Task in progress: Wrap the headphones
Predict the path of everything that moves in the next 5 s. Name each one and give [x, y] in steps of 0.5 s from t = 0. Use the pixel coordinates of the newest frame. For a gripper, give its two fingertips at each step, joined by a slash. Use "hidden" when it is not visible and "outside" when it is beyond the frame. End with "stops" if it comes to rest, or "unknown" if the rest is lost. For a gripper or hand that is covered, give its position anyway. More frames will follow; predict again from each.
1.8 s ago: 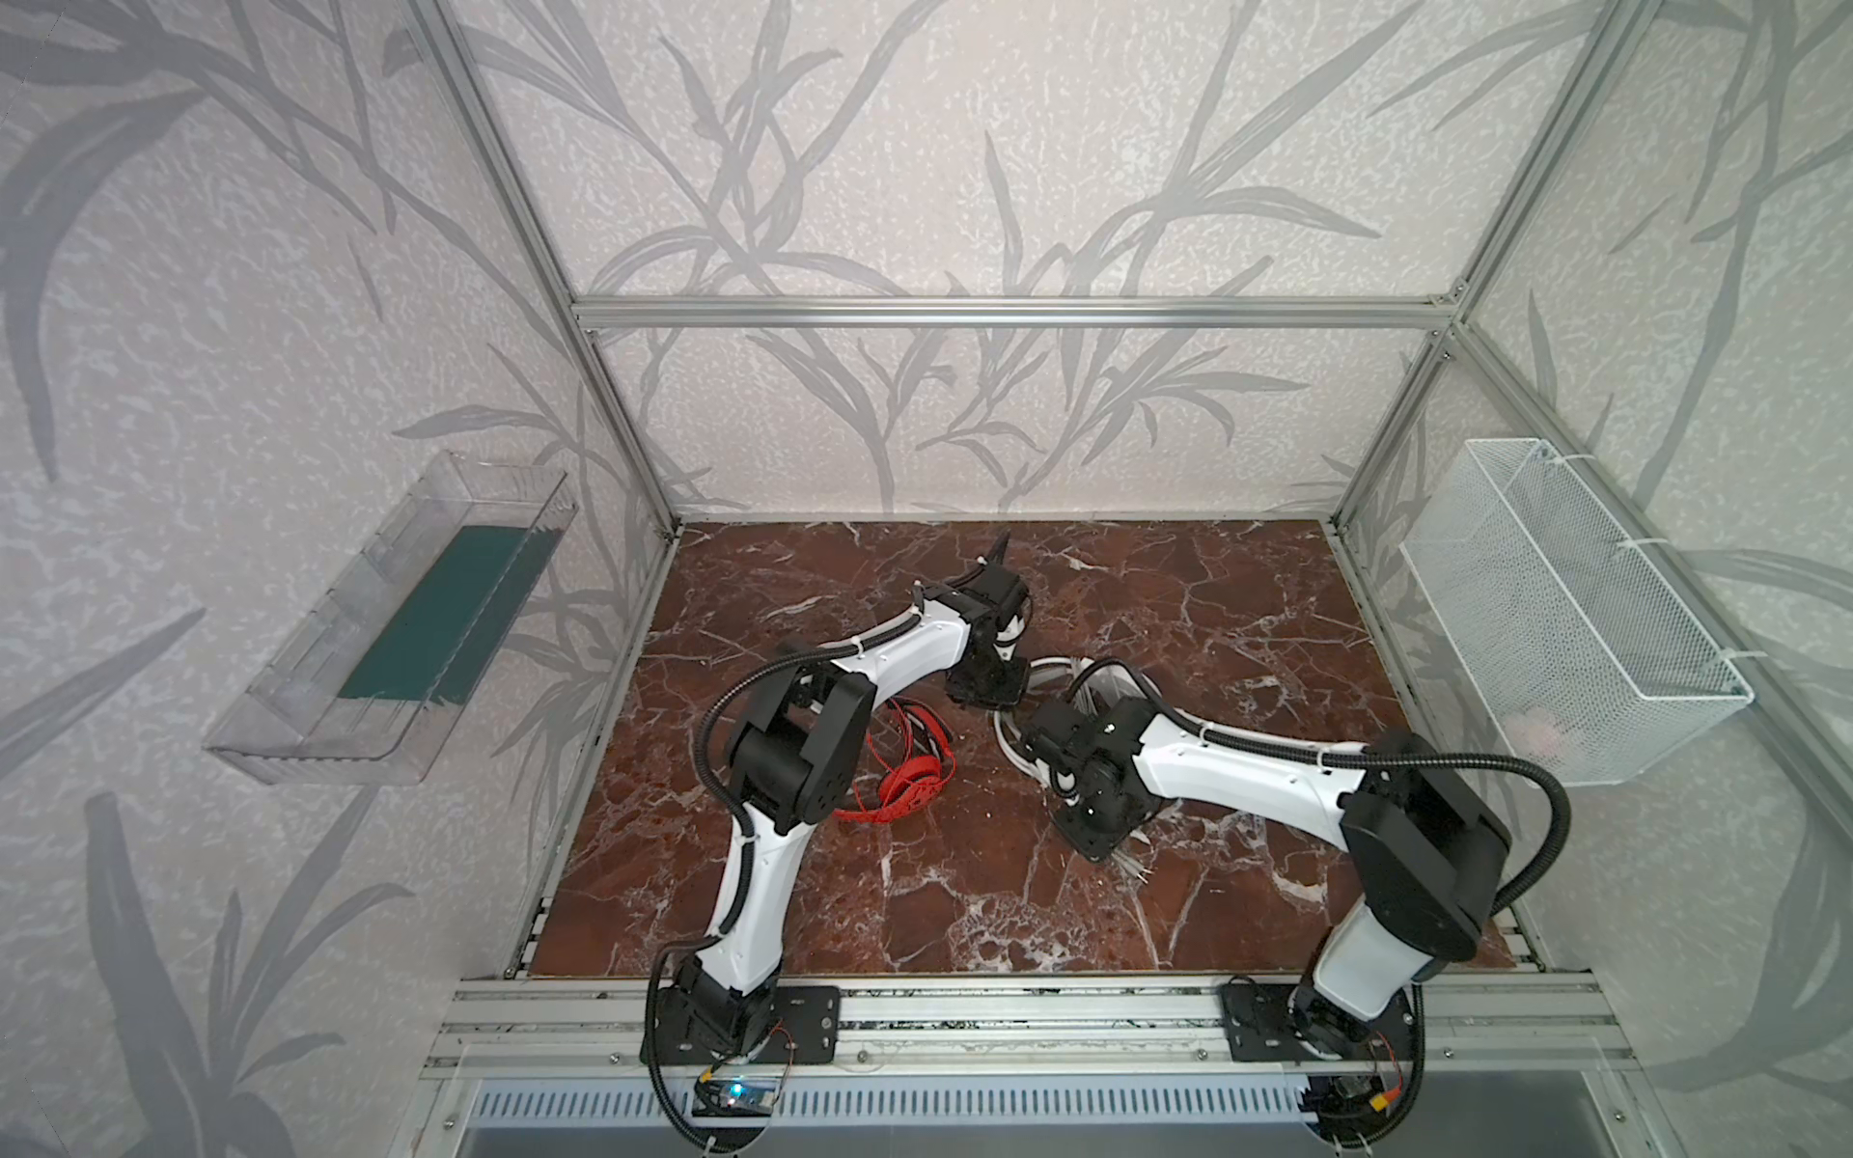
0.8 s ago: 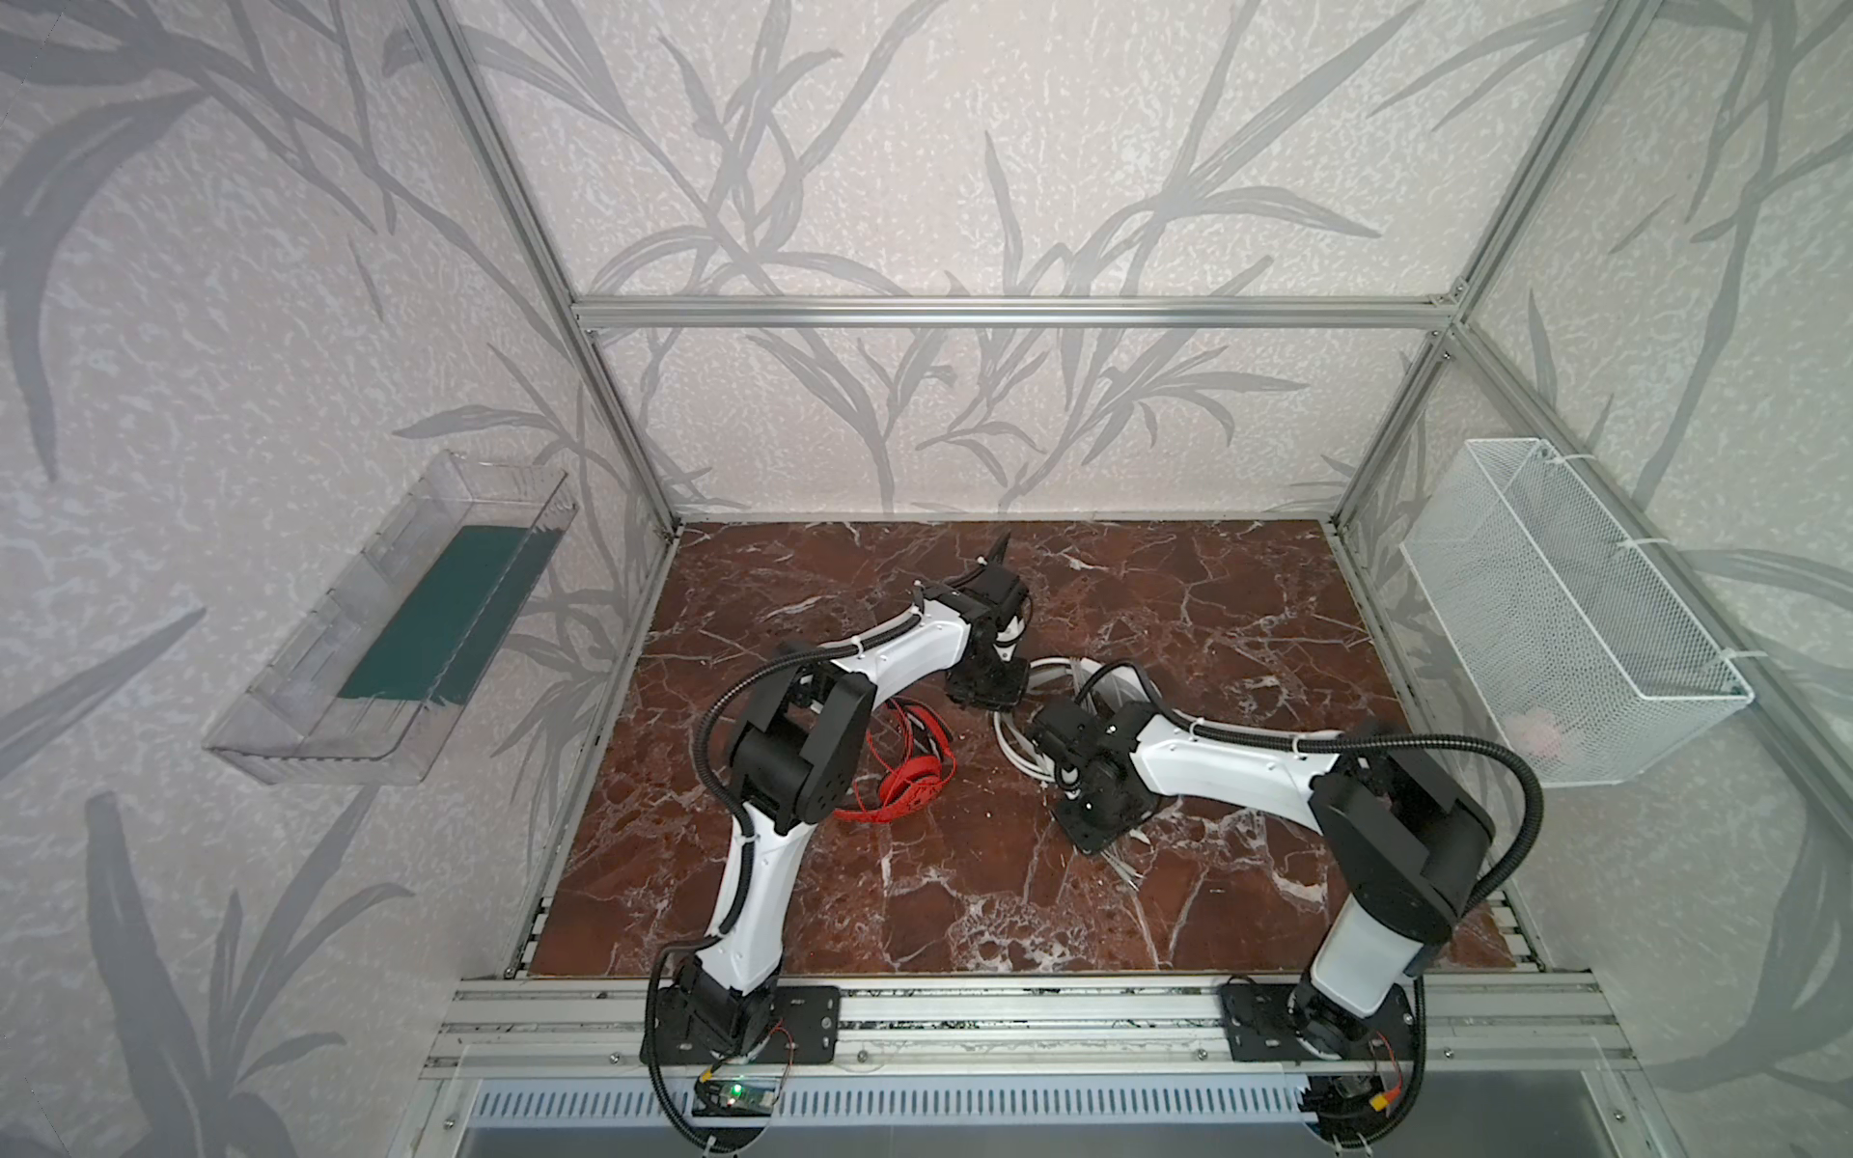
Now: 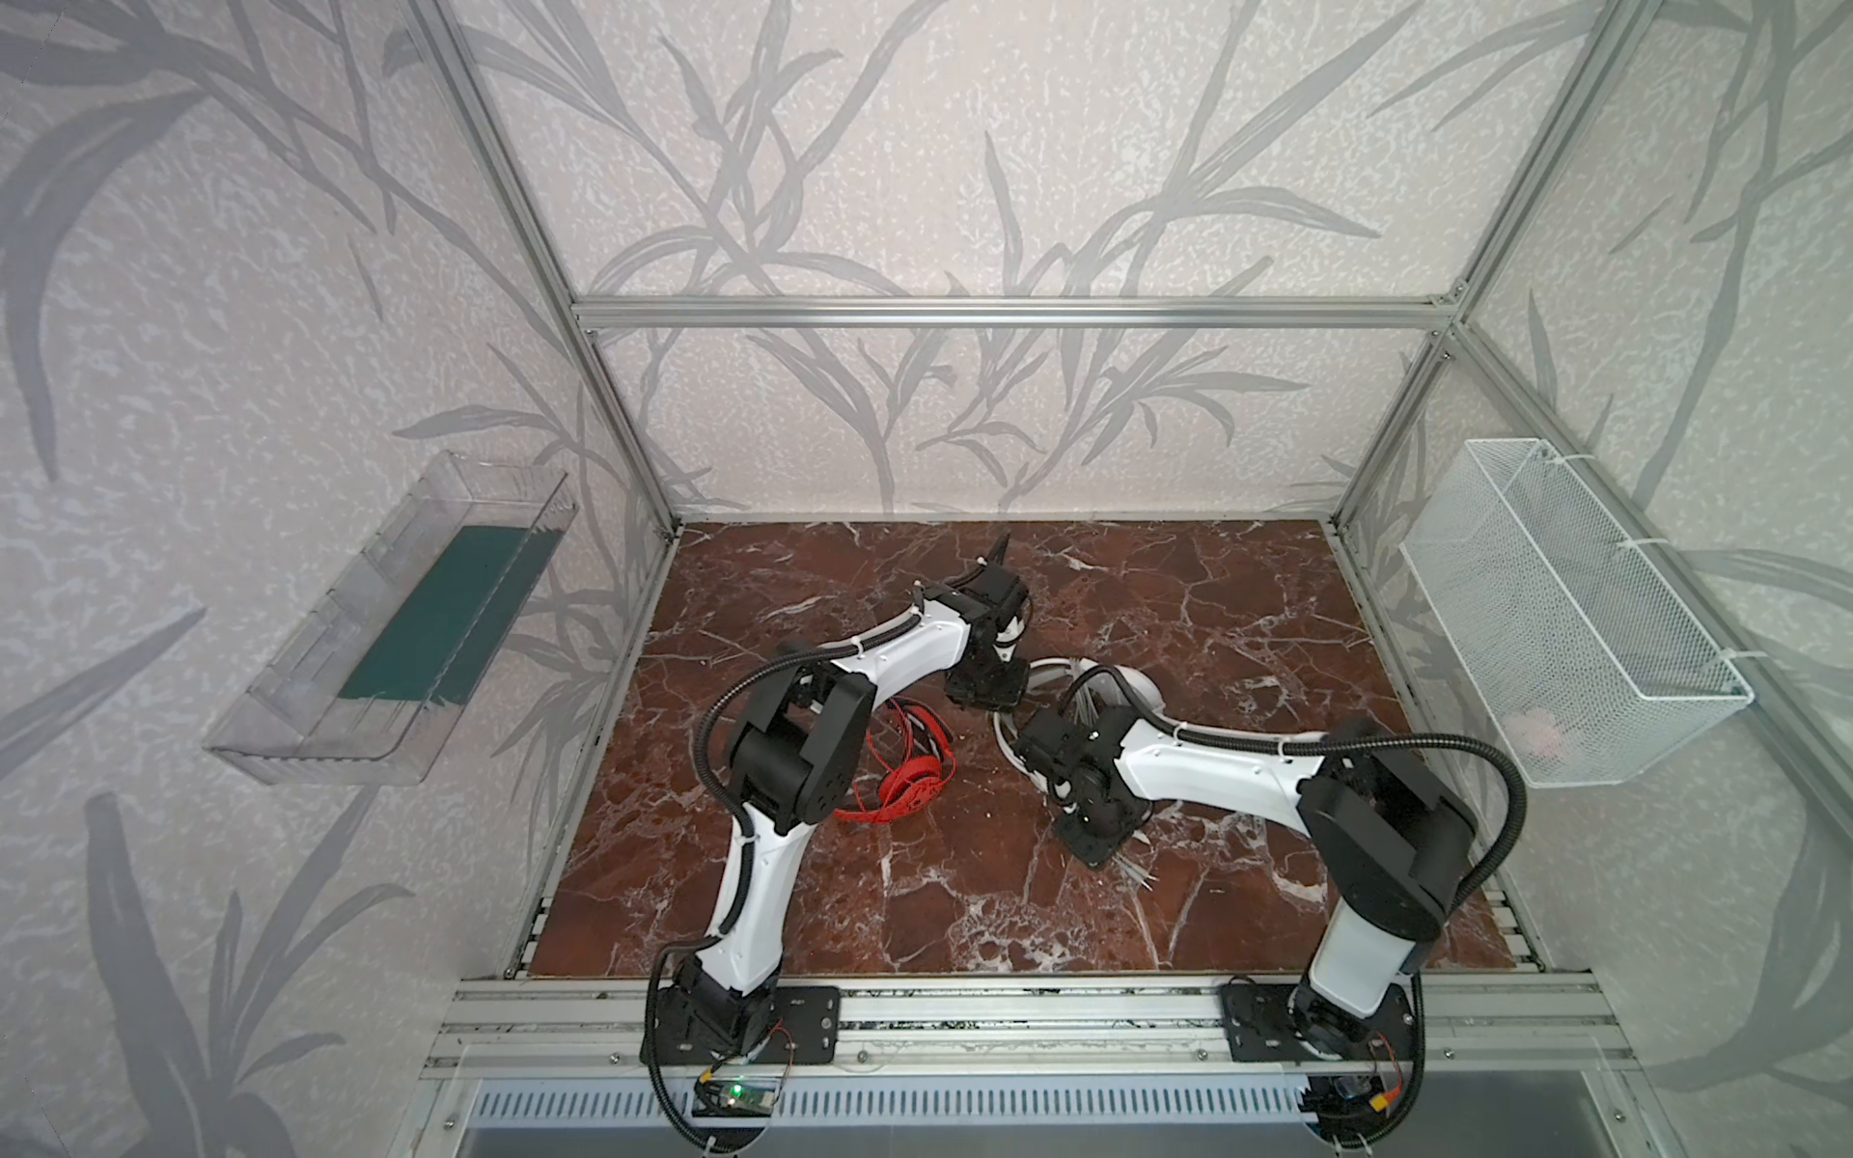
robot's left gripper: [1010, 709]/[1011, 710] [1010, 710]/[1012, 710] [1010, 711]/[1012, 711] [1009, 712]/[1011, 713] [1008, 712]/[1011, 712] [1008, 712]/[1011, 713] [1008, 712]/[1011, 713] [1007, 715]/[1009, 716] [1004, 717]/[1010, 718] [991, 715]/[1028, 722] [963, 613]/[1032, 626]
robot's right gripper: [1096, 846]/[1096, 846] [1102, 844]/[1111, 835] [1128, 876]/[1128, 876] [1147, 852]/[1147, 852] [1148, 835]/[1148, 835] [1189, 856]/[1190, 856] [1168, 848]/[1168, 848] [1161, 805]/[1161, 805] [1154, 793]/[1154, 793] [1197, 758]/[1216, 767] [1184, 693]/[1250, 701]

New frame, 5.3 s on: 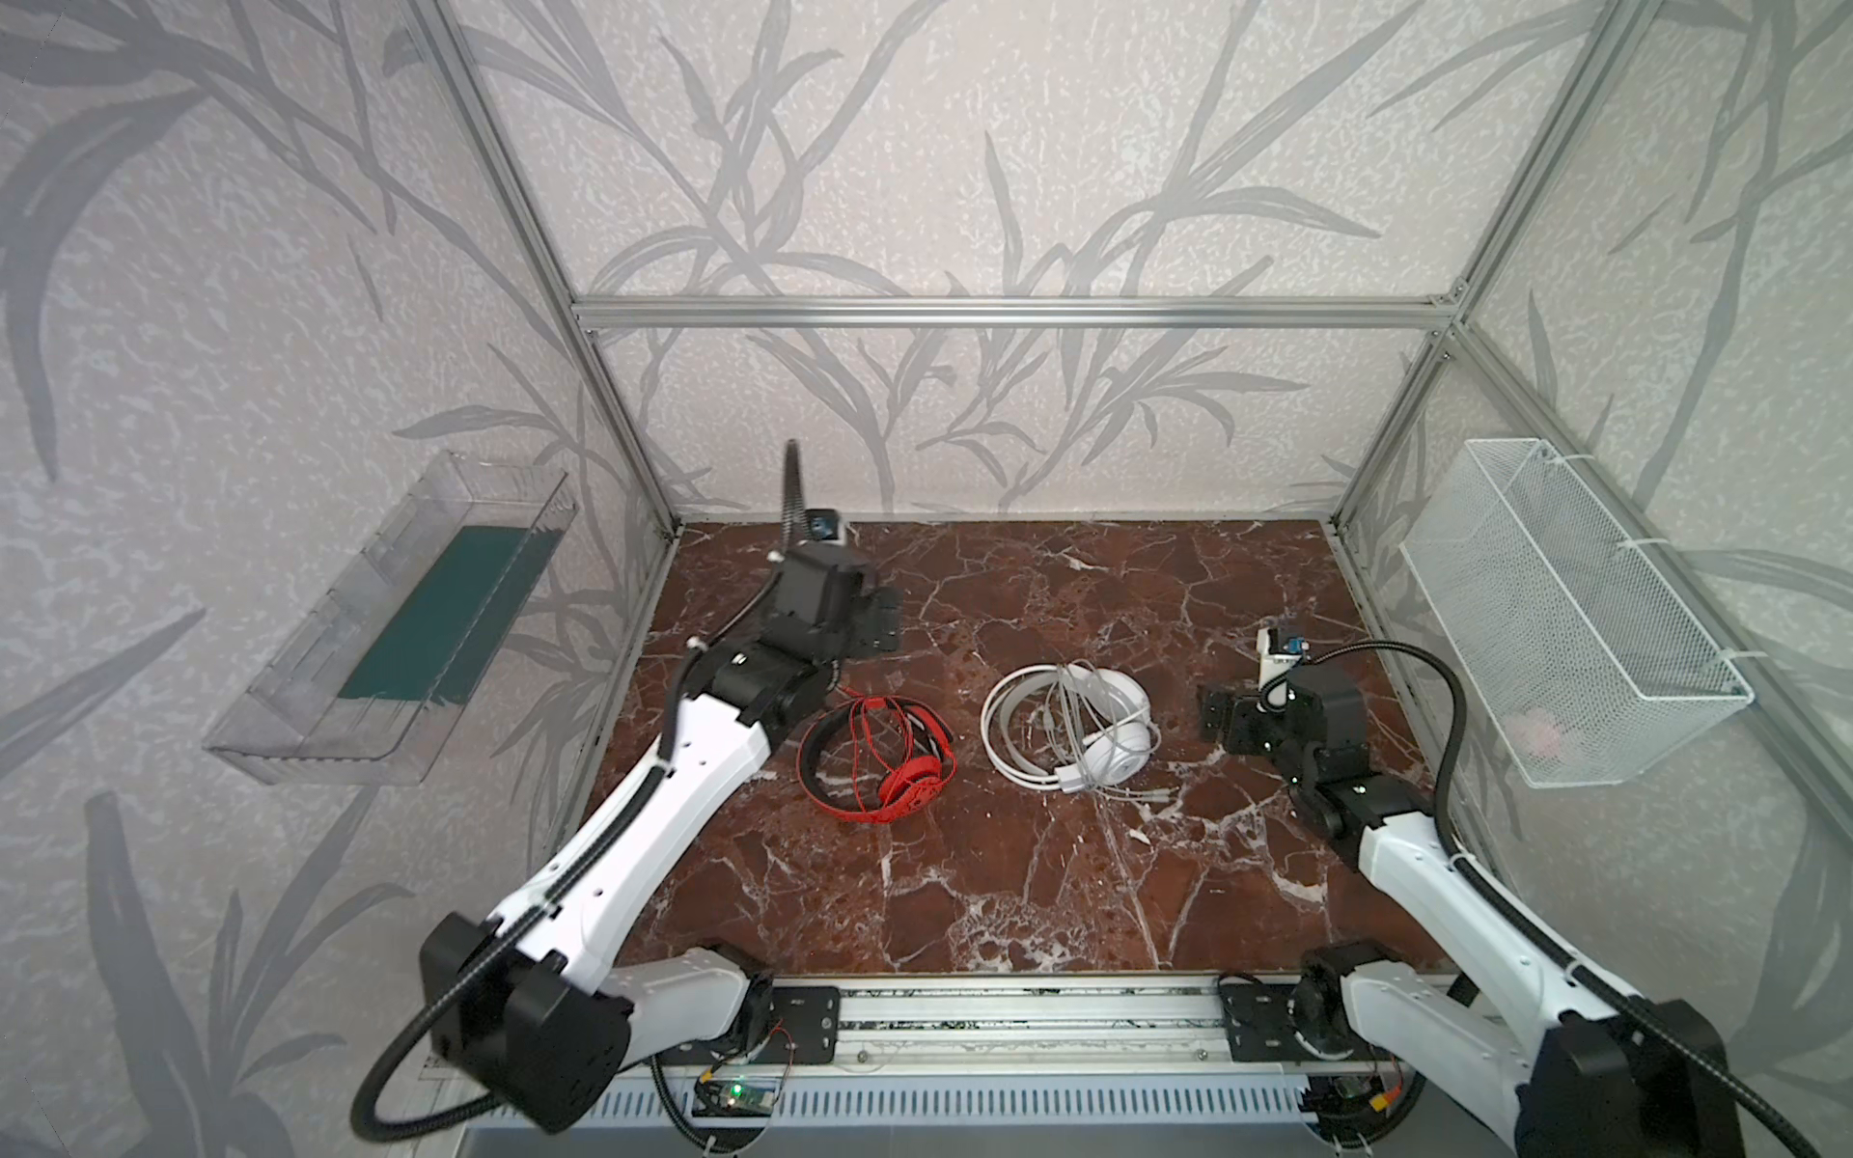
robot's left gripper: [803, 598]/[883, 598] [694, 714]/[769, 693] [697, 699]/[767, 678] [713, 681]/[782, 665] [718, 679]/[787, 665] [720, 678]/[789, 665] [722, 677]/[790, 665] [723, 677]/[792, 665] [731, 675]/[800, 666] [755, 672]/[773, 670] [729, 676]/[798, 666]

